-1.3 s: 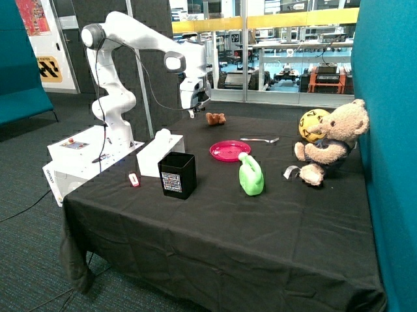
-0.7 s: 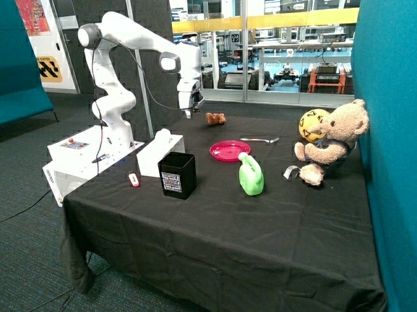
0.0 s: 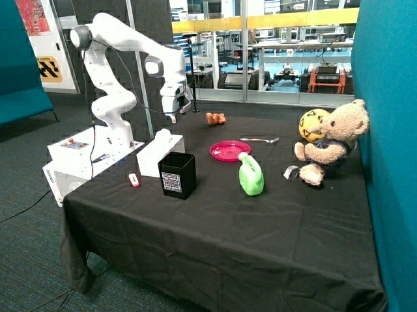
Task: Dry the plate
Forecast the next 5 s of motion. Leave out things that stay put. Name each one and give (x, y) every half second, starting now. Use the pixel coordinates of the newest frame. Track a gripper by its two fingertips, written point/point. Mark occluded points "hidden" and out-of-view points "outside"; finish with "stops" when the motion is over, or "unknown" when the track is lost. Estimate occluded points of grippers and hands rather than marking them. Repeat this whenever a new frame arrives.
gripper: (176, 122)/(184, 116) (169, 127)/(178, 121) (166, 132)/(175, 126) (167, 135)/(172, 131) (166, 135)/(170, 133) (167, 135)/(168, 134) (168, 135)/(169, 134) (170, 134)/(170, 134) (169, 134)/(169, 134) (167, 133)/(167, 133) (167, 128)/(167, 128)

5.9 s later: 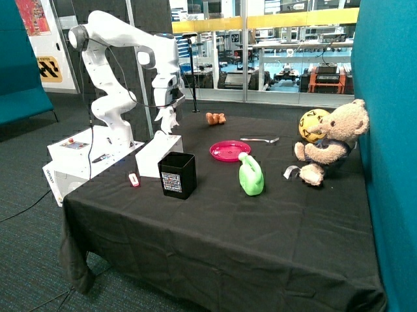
white tissue: (167, 120) (183, 123) (198, 127) (212, 132) (220, 141) (221, 146) (219, 146) (216, 145) (221, 145) (225, 145) (228, 148)
gripper: (173, 113)/(173, 113) (185, 107)/(185, 107) (204, 113)/(204, 113) (218, 124)/(218, 124) (228, 135)/(228, 135) (227, 141)/(227, 141) (216, 141)/(216, 141) (221, 139)/(221, 139) (226, 141)/(226, 141) (234, 143)/(234, 143) (238, 145)/(238, 145)

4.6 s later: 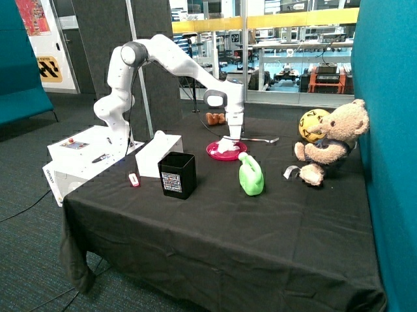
white tissue: (226, 145) (229, 148) (227, 151) (221, 150) (214, 150) (215, 147) (219, 146) (224, 148) (224, 150) (219, 152) (216, 151)
gripper: (235, 143)/(235, 143) (238, 146)/(238, 146) (237, 152)/(237, 152) (224, 152)/(224, 152) (215, 148)/(215, 148) (218, 145)/(218, 145) (227, 144)/(227, 144) (233, 147)/(233, 147) (234, 151)/(234, 151) (227, 151)/(227, 151) (220, 150)/(220, 150)

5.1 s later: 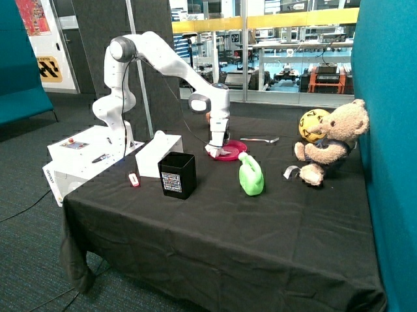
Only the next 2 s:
white tissue: (216, 150) (217, 146) (224, 146) stops
gripper: (220, 149)/(220, 149) (225, 147)/(225, 147) (234, 146)/(234, 146) (235, 143)/(235, 143) (233, 137)/(233, 137)

